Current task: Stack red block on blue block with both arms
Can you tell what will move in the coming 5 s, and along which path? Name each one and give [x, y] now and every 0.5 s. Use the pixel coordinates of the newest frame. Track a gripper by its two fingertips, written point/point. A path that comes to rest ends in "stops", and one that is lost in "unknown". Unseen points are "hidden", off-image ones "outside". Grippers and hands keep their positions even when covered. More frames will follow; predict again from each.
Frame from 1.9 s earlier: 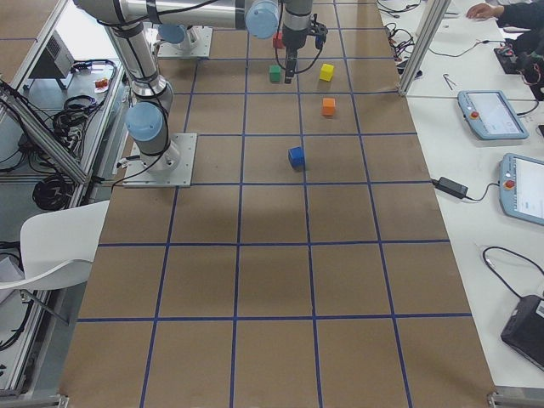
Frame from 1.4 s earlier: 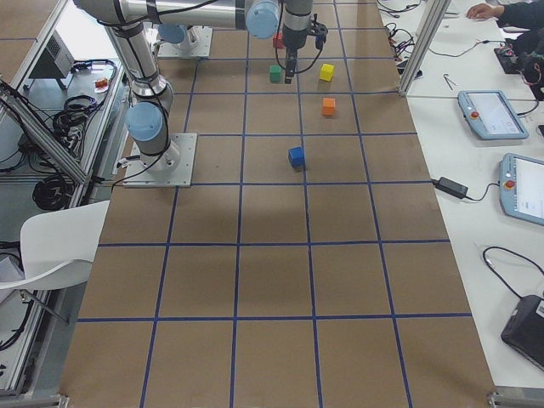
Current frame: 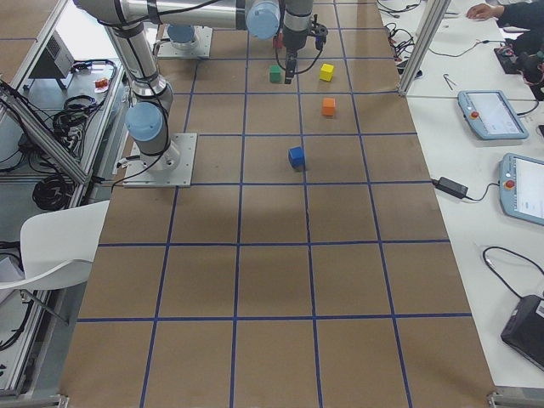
red block: [279, 41] hidden hidden hidden [299, 69] [300, 80] [301, 88] stops
robot's left gripper: [280, 29]/[276, 40] [280, 35]/[277, 44] [287, 36]/[285, 42] [302, 43]/[301, 49] [301, 69]/[300, 76] [301, 82]/[301, 89] [308, 69]/[307, 81] [307, 24]/[304, 34] outside/[286, 3] outside outside
robot's right gripper: [289, 67]/[288, 84] [289, 67]/[288, 84] [289, 68]/[287, 84] [287, 69]/[285, 86] [287, 70]/[286, 87] [287, 71]/[286, 87] [287, 71]/[286, 87] [288, 70]/[286, 86] [295, 65]/[295, 82] [304, 63]/[304, 79] [305, 67]/[305, 82]

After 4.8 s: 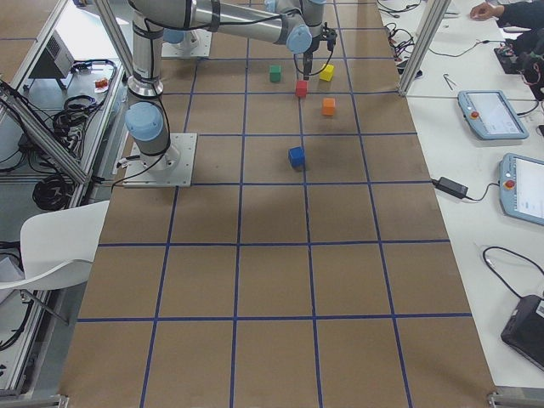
red block: [301, 88] [301, 88] [301, 88] [301, 88] [304, 91] [307, 93] [309, 101] [305, 121] [302, 140] [298, 145] [297, 146]
robot's right gripper: [306, 65]/[305, 80] [304, 71]/[304, 86] [301, 76]/[302, 90] [299, 80]/[300, 93] [301, 82]/[302, 90] [308, 81]/[308, 90] [307, 96]/[308, 107] [302, 121]/[306, 132] [299, 136]/[303, 146] [295, 140]/[299, 151] [293, 141]/[297, 152]

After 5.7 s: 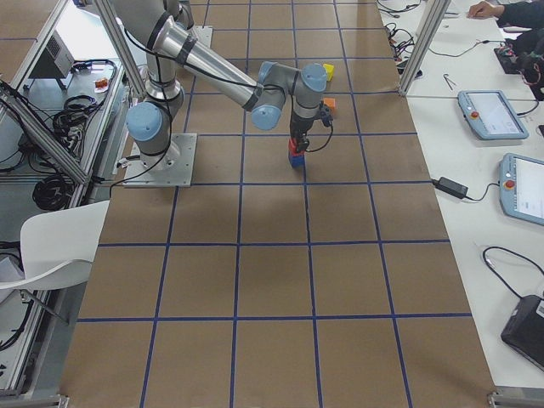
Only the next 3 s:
robot's right gripper: [293, 142]/[297, 153] [292, 143]/[296, 154] [292, 138]/[298, 154] [288, 115]/[291, 134] [286, 76]/[287, 94] [288, 62]/[286, 79] [286, 59]/[283, 75]

